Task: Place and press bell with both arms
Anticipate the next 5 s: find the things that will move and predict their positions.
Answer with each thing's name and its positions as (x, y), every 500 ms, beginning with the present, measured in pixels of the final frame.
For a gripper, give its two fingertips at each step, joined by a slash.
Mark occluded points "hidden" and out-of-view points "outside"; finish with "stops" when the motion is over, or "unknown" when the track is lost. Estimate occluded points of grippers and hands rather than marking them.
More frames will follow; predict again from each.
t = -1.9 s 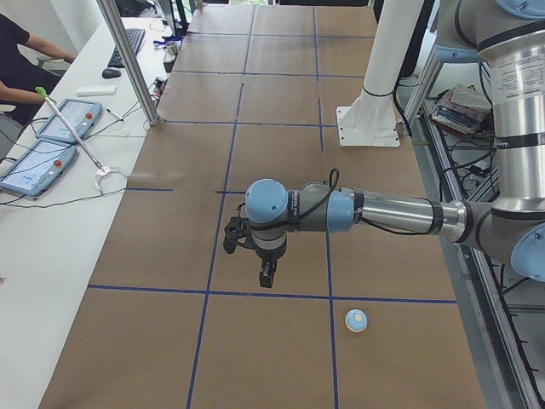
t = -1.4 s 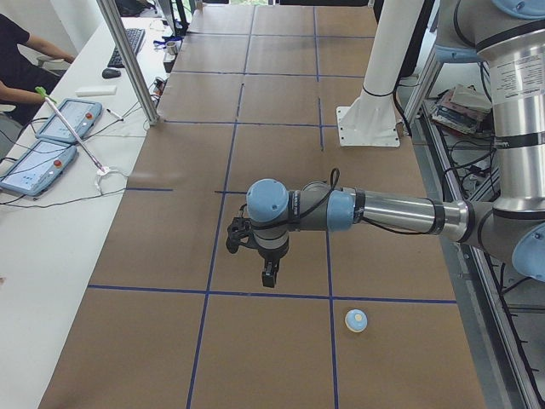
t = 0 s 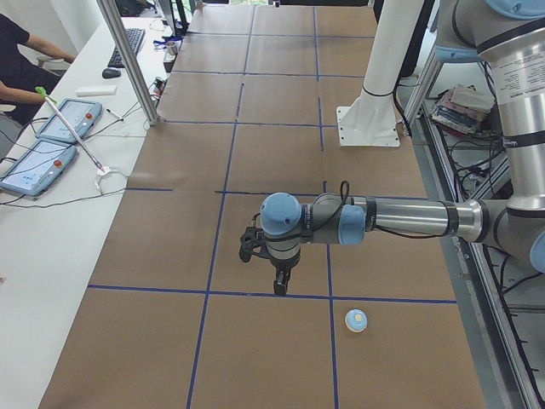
robot's left gripper: (283, 289)/(289, 260) (308, 304)/(313, 275) (332, 322)/(337, 293) (344, 331)/(350, 304) (350, 334)/(356, 306) (352, 335)/(359, 308) (353, 337)/(360, 311) (352, 334)/(358, 311) (346, 326)/(353, 308) (330, 284)/(338, 268) (291, 223)/(299, 207)

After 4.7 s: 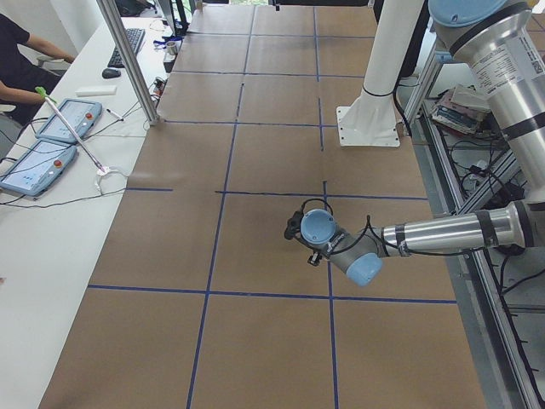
robot's left gripper: (320, 259)/(328, 243) (269, 195)/(275, 179) (241, 153)/(248, 140) (245, 123)/(252, 112) (251, 116)/(257, 106) (248, 119)/(254, 110) (247, 119)/(253, 109) (246, 120)/(252, 111) (245, 124)/(253, 110) (241, 117)/(250, 103) (223, 114)/(231, 99)
robot's right gripper: (279, 14)/(276, 9) (279, 14)/(276, 10) (278, 15)/(275, 10) (277, 15)/(274, 10) (276, 15)/(273, 10) (276, 15)/(273, 10) (276, 15)/(273, 10) (276, 15)/(273, 11) (276, 15)/(273, 11) (276, 15)/(273, 11) (269, 25)/(267, 20)

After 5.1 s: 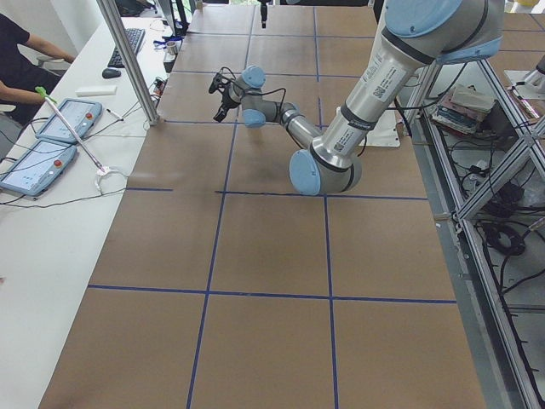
robot's left gripper: (217, 119)/(224, 104) (199, 152)/(207, 135) (194, 189)/(207, 172) (194, 208)/(209, 191) (194, 212)/(209, 194) (195, 212)/(210, 194) (195, 211)/(211, 193) (201, 220)/(216, 201) (211, 240)/(223, 217) (217, 259)/(227, 232) (239, 289)/(248, 259)
robot's right gripper: (265, 30)/(265, 25) (256, 63)/(259, 58) (253, 90)/(259, 84) (248, 105)/(248, 105) (251, 116)/(251, 116) (252, 119)/(252, 119) (249, 111)/(249, 111) (248, 78)/(248, 78) (250, 35)/(250, 35) (258, 13)/(259, 9) (269, 10)/(268, 4)

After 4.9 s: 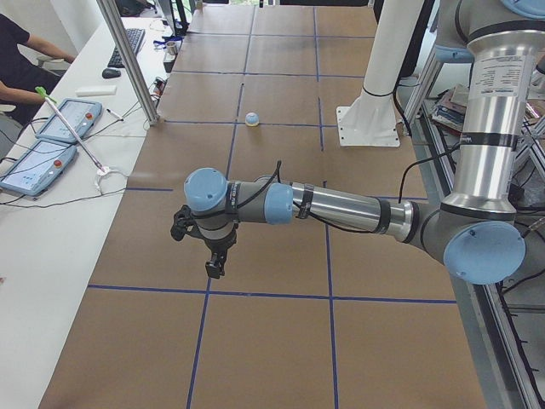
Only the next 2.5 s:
robot's left gripper: (229, 280)/(239, 250) (255, 302)/(261, 271) (259, 304)/(261, 272) (258, 305)/(261, 273) (256, 300)/(260, 269) (252, 290)/(258, 261)
robot's right gripper: (265, 10)/(266, 4) (274, 9)/(273, 4) (276, 12)/(275, 7) stops

